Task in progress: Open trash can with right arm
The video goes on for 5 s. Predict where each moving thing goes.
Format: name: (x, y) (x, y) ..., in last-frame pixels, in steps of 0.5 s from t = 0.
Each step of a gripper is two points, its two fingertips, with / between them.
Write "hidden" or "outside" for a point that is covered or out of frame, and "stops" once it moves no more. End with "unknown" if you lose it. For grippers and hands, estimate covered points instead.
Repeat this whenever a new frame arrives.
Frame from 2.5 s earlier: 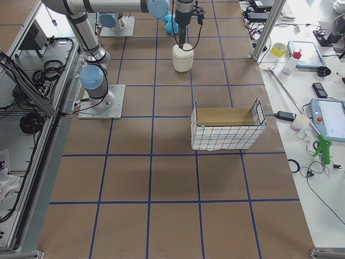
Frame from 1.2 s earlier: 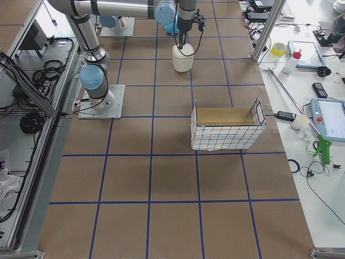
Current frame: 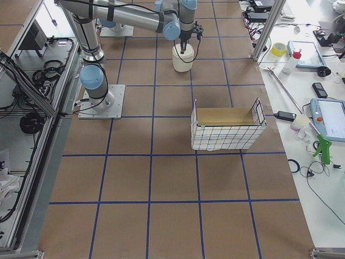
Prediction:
black robot gripper: (182, 53)/(182, 52) (183, 53)/(183, 52) (183, 53)/(183, 52) (183, 54)/(183, 53) (184, 55)/(184, 54) (185, 53)/(185, 52) (187, 46)/(187, 45) (189, 45)/(189, 44) (188, 48)/(188, 47) stops

